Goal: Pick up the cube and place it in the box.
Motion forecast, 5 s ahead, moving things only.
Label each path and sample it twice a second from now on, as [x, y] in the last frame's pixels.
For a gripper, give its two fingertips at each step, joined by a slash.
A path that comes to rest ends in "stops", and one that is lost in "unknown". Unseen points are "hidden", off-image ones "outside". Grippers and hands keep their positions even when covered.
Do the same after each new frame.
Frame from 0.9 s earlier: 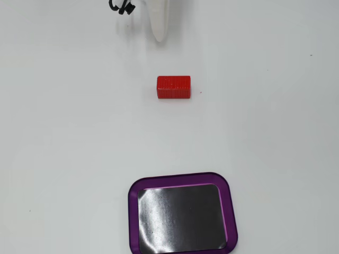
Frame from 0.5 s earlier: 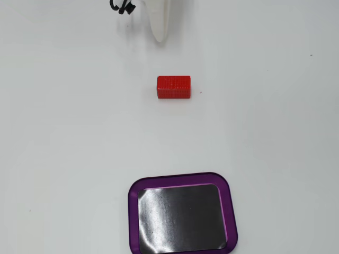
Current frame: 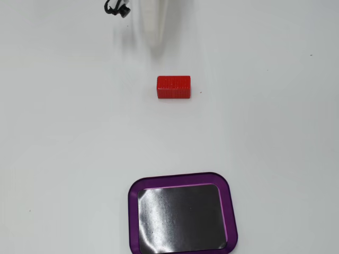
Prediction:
red block: [174, 87] [174, 87] [174, 87] [174, 87] [180, 76] [188, 63] [201, 89] [194, 191] [197, 183] [206, 209] [206, 209]
white robot gripper: [154, 47]/[156, 45] [142, 32]/[144, 29] [151, 68]/[152, 52] [160, 103]/[160, 76] [177, 95]/[175, 72] [197, 76]/[192, 60] [217, 99]/[209, 85] [206, 205]/[199, 184] [209, 195]/[201, 175] [207, 157]/[201, 138] [194, 88]/[191, 76]

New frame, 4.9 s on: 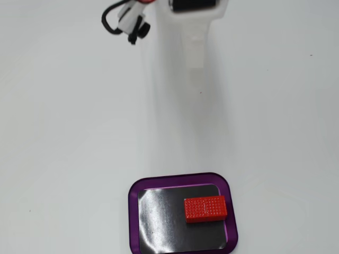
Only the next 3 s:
white robot gripper: [196, 91]/[193, 78] [186, 77]/[184, 68] [177, 64]/[176, 59] [167, 51]/[168, 49] [168, 44]/[169, 42] stops

